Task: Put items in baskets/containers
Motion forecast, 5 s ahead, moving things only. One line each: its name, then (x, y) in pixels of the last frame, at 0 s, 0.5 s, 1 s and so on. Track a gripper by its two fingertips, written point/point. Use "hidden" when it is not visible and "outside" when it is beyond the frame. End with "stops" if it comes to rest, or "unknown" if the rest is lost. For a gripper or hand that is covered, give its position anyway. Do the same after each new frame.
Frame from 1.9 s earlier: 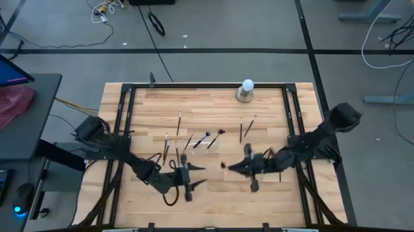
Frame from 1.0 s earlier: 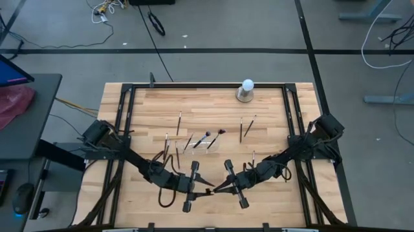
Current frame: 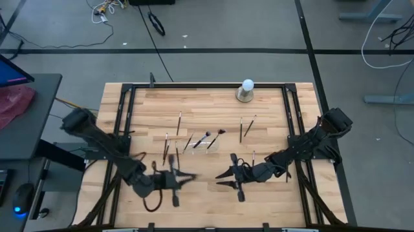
round dark-bristled makeup brush: (204, 177) (197, 163) (190, 148) (188, 144) (187, 140) stops
robot's left gripper: (196, 173)/(196, 174) (188, 147)/(188, 148) (190, 139)/(190, 140) (189, 138)/(189, 139) (190, 140)/(191, 141) (189, 137)/(192, 141) (182, 142)/(185, 147) (160, 146)/(164, 150) (161, 139)/(168, 143) stops

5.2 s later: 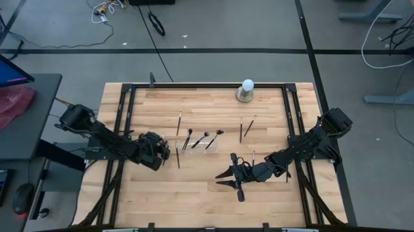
slim black makeup brush: (165, 147) (161, 146) (157, 148) (162, 152) (173, 158) (180, 165) (188, 173) (190, 174) (203, 158) (211, 145) (210, 144)
robot's left gripper: (161, 138)/(167, 142) (160, 142)/(161, 142) (159, 145)/(159, 145) (170, 148)/(170, 148) (180, 160)/(180, 161) (196, 171)/(196, 172) (197, 174)/(197, 175) (197, 174)/(197, 175) (197, 170)/(197, 177) (198, 167)/(198, 176) (197, 167)/(198, 176)
robot's right gripper: (216, 182)/(216, 178) (216, 182)/(216, 178) (216, 182)/(216, 178) (216, 182)/(216, 178) (209, 177)/(209, 172) (196, 174)/(196, 166) (197, 178)/(197, 172) (197, 177)/(197, 174) (209, 162)/(209, 162) (215, 139)/(215, 138) (213, 139)/(214, 138)

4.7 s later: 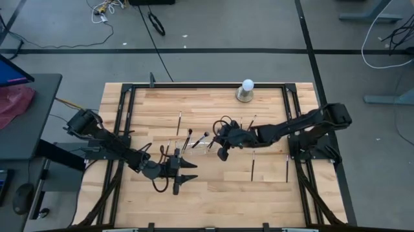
robot's right gripper: (214, 139)/(214, 139) (212, 139)/(214, 135) (215, 150)/(216, 144) (213, 151)/(214, 151) (212, 145)/(212, 145) (214, 146)/(214, 146) (216, 132)/(216, 131) (224, 136)/(224, 136) (254, 162)/(256, 159) (250, 159)/(255, 154) (250, 159)/(252, 157)

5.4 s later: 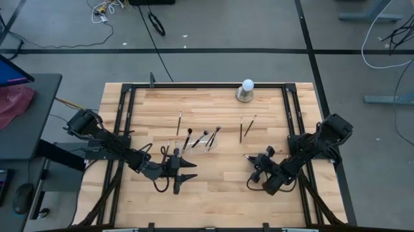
slim brush with silver ferrule: (256, 163) (240, 179) (233, 186) (227, 190) (212, 194) (200, 198) (199, 199) (200, 198) (200, 195) (206, 184) (209, 181)
robot's left gripper: (197, 166)/(197, 175) (207, 180)/(206, 190) (221, 184)/(220, 195) (223, 184)/(222, 190) (222, 188)/(222, 188) (201, 185)/(201, 186) (187, 195)/(187, 196) (197, 188)/(194, 198) (193, 189)/(192, 191) (202, 182)/(202, 183) (206, 181)/(206, 182)
robot's right gripper: (248, 159)/(249, 159) (229, 178)/(229, 177) (225, 190)/(225, 189) (225, 190)/(225, 189) (224, 186)/(224, 186) (223, 179)/(224, 175) (217, 189)/(217, 180) (216, 194)/(216, 186) (215, 194)/(215, 186) (218, 193)/(218, 185) (217, 185)/(217, 177)

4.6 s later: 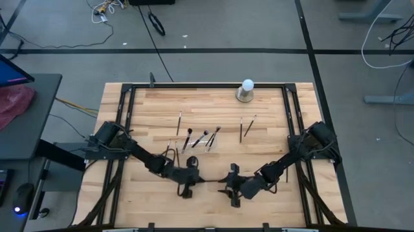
slim brush with silver ferrule: (207, 181) (210, 180) (210, 178) (211, 176) (221, 180) (217, 190) (215, 192) (208, 186) (201, 156) (197, 146) (195, 141)
thin black eyeliner brush: (177, 155) (177, 155) (177, 155) (177, 155) (177, 155) (177, 155) (177, 155) (177, 155) (177, 155) (172, 154) (165, 154)
robot's left gripper: (204, 181)/(204, 182) (207, 181)/(207, 181) (203, 187)/(203, 187) (196, 194)/(196, 195) (198, 186)/(197, 196) (209, 187)/(208, 196) (208, 191)/(208, 195) (205, 186)/(205, 187) (196, 152)/(196, 153) (192, 140)/(192, 141) (193, 141)/(193, 142)
robot's right gripper: (218, 191)/(219, 182) (215, 184)/(215, 176) (211, 178)/(211, 174) (214, 174)/(214, 174) (221, 178)/(221, 178) (216, 192)/(216, 192) (216, 192)/(216, 192) (220, 185)/(220, 183) (228, 180)/(228, 176) stops

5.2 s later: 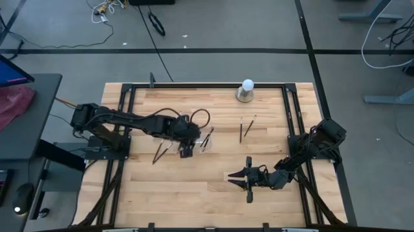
slim brush with silver ferrule: (158, 150) (152, 148) (149, 147) (149, 147) (149, 147) (150, 147) (151, 148) (153, 146) (163, 155) (184, 172) (197, 177)
robot's left gripper: (194, 136)/(195, 139) (199, 122)/(201, 127) (167, 145)/(168, 149) (144, 143)/(151, 148) (148, 145)/(154, 148) (150, 144)/(152, 146) (151, 146)/(152, 146) (150, 142)/(151, 142) (169, 153)/(170, 153) (194, 172)/(194, 173) (201, 176)/(202, 177)
robot's right gripper: (228, 180)/(228, 176) (228, 180)/(228, 176) (228, 180)/(228, 176) (228, 179)/(228, 176) (227, 178)/(227, 174) (227, 178)/(227, 174) (227, 178)/(227, 174) (227, 178)/(227, 174) (226, 180)/(226, 177) (207, 181)/(208, 174) (202, 179)/(203, 172)

